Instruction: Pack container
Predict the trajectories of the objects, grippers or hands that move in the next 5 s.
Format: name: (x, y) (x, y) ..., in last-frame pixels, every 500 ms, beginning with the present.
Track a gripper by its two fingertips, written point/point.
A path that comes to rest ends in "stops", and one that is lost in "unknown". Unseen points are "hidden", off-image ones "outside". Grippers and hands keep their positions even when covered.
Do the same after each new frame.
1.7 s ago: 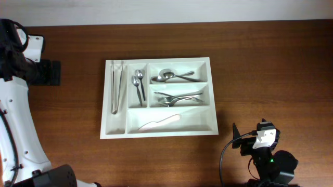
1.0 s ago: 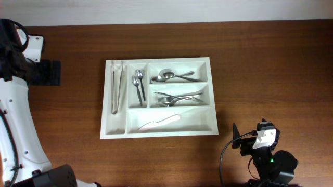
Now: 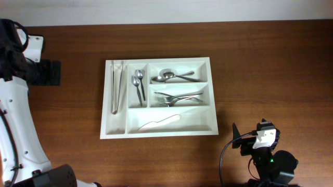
robot's left gripper: (23, 75)/(57, 75) (23, 75)/(57, 75) (23, 75)/(57, 75) (34, 77)/(68, 80) (44, 81)/(84, 85) (82, 118)/(112, 124) (90, 122)/(118, 128) stops

